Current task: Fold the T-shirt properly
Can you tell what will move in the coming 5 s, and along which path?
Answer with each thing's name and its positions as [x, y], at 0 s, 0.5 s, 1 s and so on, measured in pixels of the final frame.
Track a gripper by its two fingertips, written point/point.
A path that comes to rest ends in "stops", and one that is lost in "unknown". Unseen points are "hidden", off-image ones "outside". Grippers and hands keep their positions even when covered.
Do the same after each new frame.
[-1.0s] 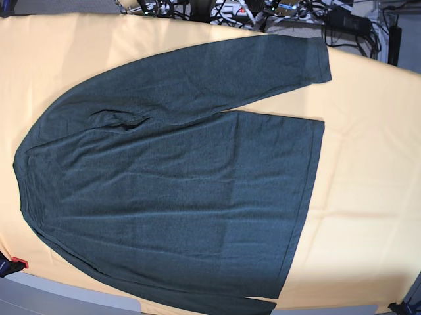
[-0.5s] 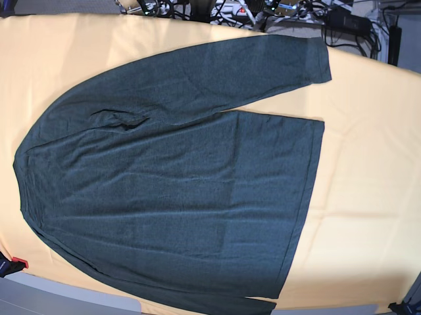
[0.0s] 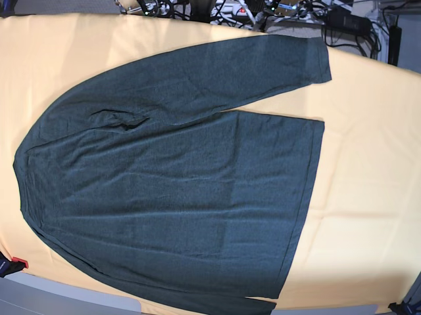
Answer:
robot's left gripper: [254, 11]/[254, 10] [251, 4]/[250, 4] outside outside [300, 6]/[300, 6] [310, 53]/[310, 53] [326, 63]/[326, 63] [359, 71]/[358, 71] [344, 72]/[329, 74] [328, 72]/[314, 70] [322, 73]/[321, 73]
robot's right gripper: [161, 6]/[160, 7] [164, 2]/[164, 2] outside outside outside outside stops

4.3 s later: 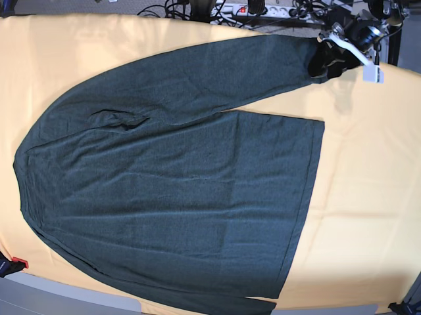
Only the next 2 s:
robot's left gripper: [331, 72]/[317, 71] [323, 71]/[322, 71] [296, 78]/[295, 77] [294, 88]/[294, 87] [295, 85]/[295, 85]
robot's right gripper: outside outside outside [69, 31]/[68, 31] [30, 68]/[29, 68]

